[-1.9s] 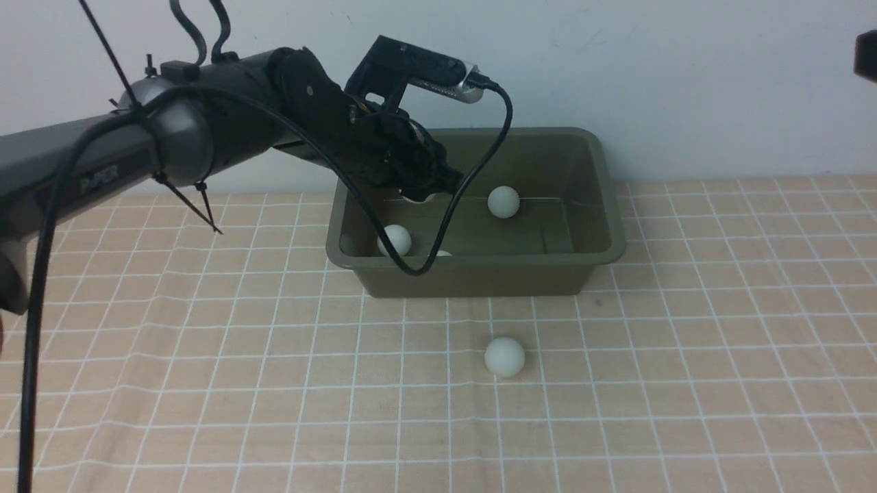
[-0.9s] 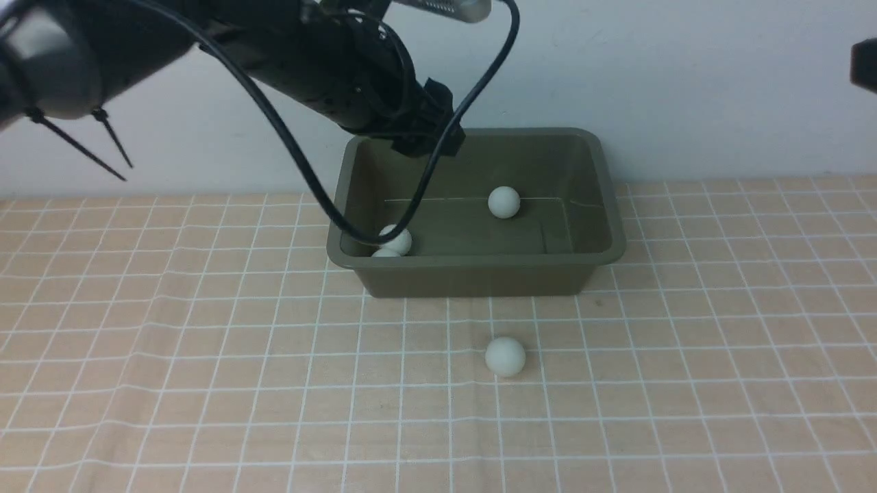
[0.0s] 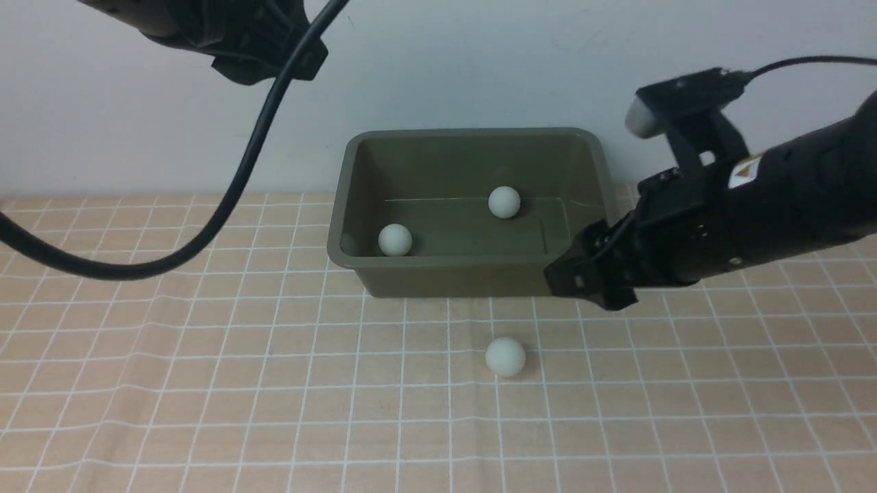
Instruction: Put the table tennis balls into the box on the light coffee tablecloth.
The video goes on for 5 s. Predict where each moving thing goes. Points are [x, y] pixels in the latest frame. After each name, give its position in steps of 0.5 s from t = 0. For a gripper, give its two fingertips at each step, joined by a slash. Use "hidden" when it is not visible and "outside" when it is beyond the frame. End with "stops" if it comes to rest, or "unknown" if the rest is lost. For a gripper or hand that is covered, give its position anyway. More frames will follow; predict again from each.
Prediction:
white table tennis ball: [504, 356] [504, 356] hidden hidden hidden hidden [506, 304] [504, 275] [501, 245] [493, 229] [473, 234]
robot's left gripper: [263, 29]/[308, 59] [234, 50]/[279, 81] [230, 58]/[274, 90] [228, 64]/[272, 95] [224, 76]/[268, 107] [222, 82]/[266, 112] [220, 87]/[264, 117] [221, 84]/[265, 115] [220, 86]/[264, 117] [219, 89]/[263, 120] [236, 51]/[282, 81]
robot's right gripper: [554, 278]/[600, 256] [500, 345]/[546, 325] [485, 367]/[529, 346] [485, 353]/[522, 335] [481, 349]/[524, 328] [483, 369]/[526, 348] [491, 321]/[519, 301] [521, 204]/[554, 182] [487, 180]/[516, 167] [489, 146]/[528, 130] outside

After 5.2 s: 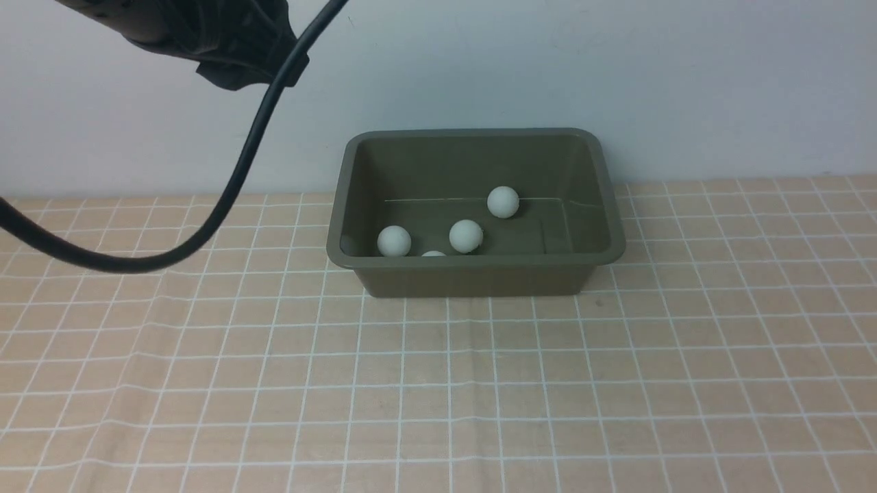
white table tennis ball: [466, 236] [458, 233] [459, 233] [460, 234] [465, 236] [470, 241] [474, 249] stops
robot's left gripper: [243, 34]/[289, 64] [253, 13]/[300, 42] [269, 16]/[315, 44] [272, 16]/[318, 43] [278, 17]/[324, 43] [286, 9]/[332, 35] [287, 9]/[334, 34] [312, 13]/[359, 34] stops
robot's right gripper: outside outside outside [833, 412]/outside [836, 417]/outside [840, 426]/outside [834, 440]/outside outside outside outside outside

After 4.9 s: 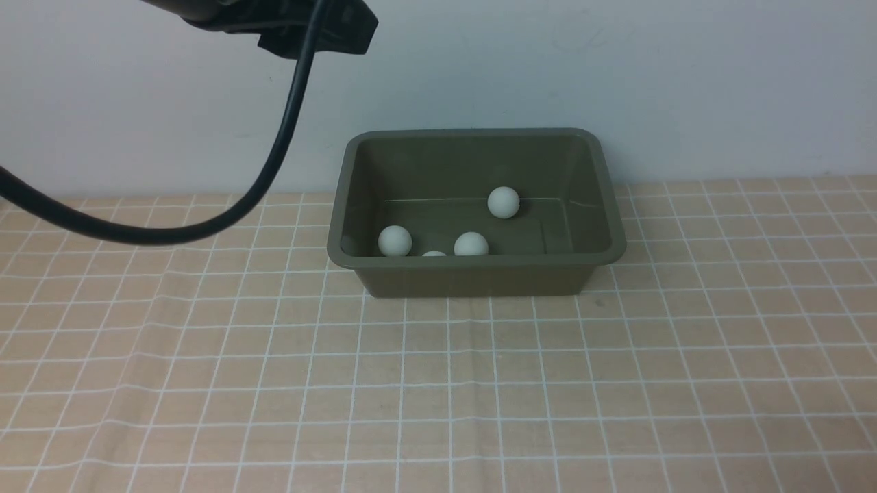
robot's left gripper: [314, 12]/[361, 33] [288, 17]/[334, 42] outside outside outside outside outside outside [20, 479]/[74, 477] outside outside

